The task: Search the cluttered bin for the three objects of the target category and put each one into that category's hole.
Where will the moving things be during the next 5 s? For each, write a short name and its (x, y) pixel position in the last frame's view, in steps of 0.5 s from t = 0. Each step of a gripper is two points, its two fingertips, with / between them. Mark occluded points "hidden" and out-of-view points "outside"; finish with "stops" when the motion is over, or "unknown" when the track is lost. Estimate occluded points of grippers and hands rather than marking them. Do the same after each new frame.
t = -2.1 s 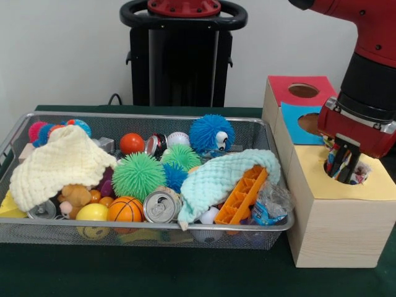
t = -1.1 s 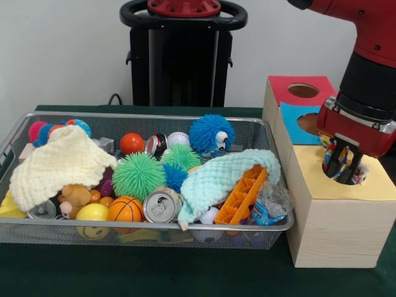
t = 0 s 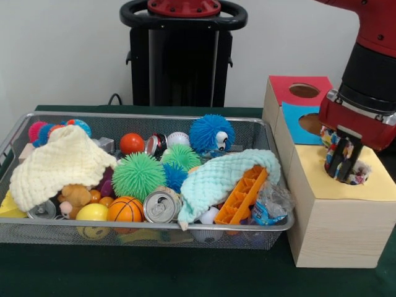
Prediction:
crumpled polka-dot paper: (346, 158) (357, 158) (358, 157) (354, 154) (359, 155) stops
gripper: (334, 174)/(331, 172) (324, 167)/(324, 167) (319, 163)/(319, 163) (331, 168)/(304, 155) (332, 168)/(304, 155) (336, 169)/(307, 155) (343, 166)/(313, 153) (344, 140)/(343, 140) (352, 126)/(352, 126) (374, 111)/(374, 111) (367, 115)/(367, 115)

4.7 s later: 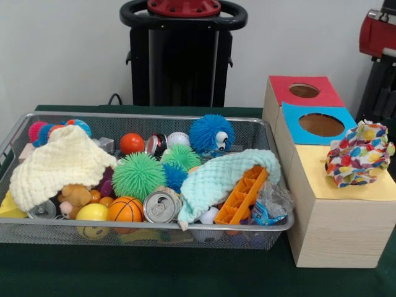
gripper: (377, 111)/(377, 111) (351, 123)/(351, 123) (328, 132)/(328, 132) (317, 135)/(317, 135) (315, 137)/(315, 137) (315, 137)/(315, 137) (316, 137)/(316, 137) (316, 137)/(316, 137) (313, 142)/(313, 142) (310, 146)/(310, 146) (321, 145)/(321, 145)

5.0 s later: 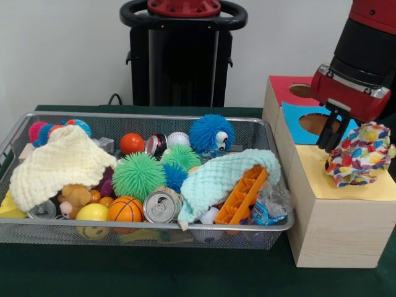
gripper: (322, 145)/(322, 145) (325, 144)/(325, 144) (324, 144)/(324, 144) (323, 144)/(323, 144) (321, 142)/(321, 142) (322, 140)/(322, 140) (322, 138)/(322, 138) (324, 135)/(324, 135) (336, 133)/(336, 133) (338, 132)/(338, 132) (340, 134)/(340, 134)

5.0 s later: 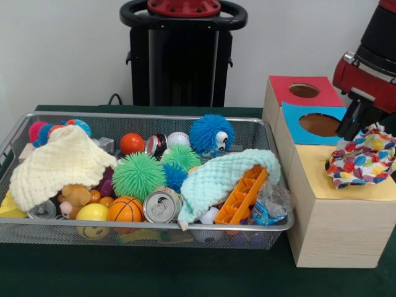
gripper: (340, 134)/(340, 134) (340, 137)/(340, 137) (343, 133)/(343, 133) (343, 130)/(343, 130) (345, 128)/(345, 128) (347, 129)/(347, 129) (350, 131)/(350, 131) (351, 128)/(351, 128) (355, 121)/(355, 121) (361, 115)/(361, 115) (358, 114)/(358, 114)

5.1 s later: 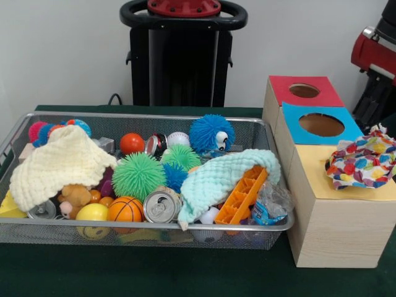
gripper: (356, 115)/(356, 115) (350, 116)/(350, 116) (343, 117)/(343, 117) (342, 119)/(342, 119) (341, 121)/(341, 121) (344, 121)/(344, 121) (347, 121)/(347, 121) (349, 122)/(349, 122) (348, 123)/(348, 123) (350, 128)/(350, 128) (352, 131)/(352, 131)

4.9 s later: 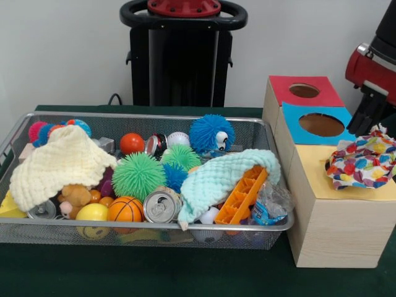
crumpled polka-dot paper: (364, 160) (364, 161) (364, 164) (364, 167) (364, 170) (364, 172) (363, 173) (362, 177) (359, 181) (354, 184) (350, 187)
gripper: (351, 130)/(351, 130) (353, 134)/(353, 134) (351, 144)/(351, 144) (352, 150)/(352, 150) (352, 152)/(352, 152) (351, 156)/(351, 156) (350, 157)/(350, 157) (348, 162)/(348, 162) (342, 170)/(342, 170) (338, 175)/(338, 175) (334, 177)/(334, 177)

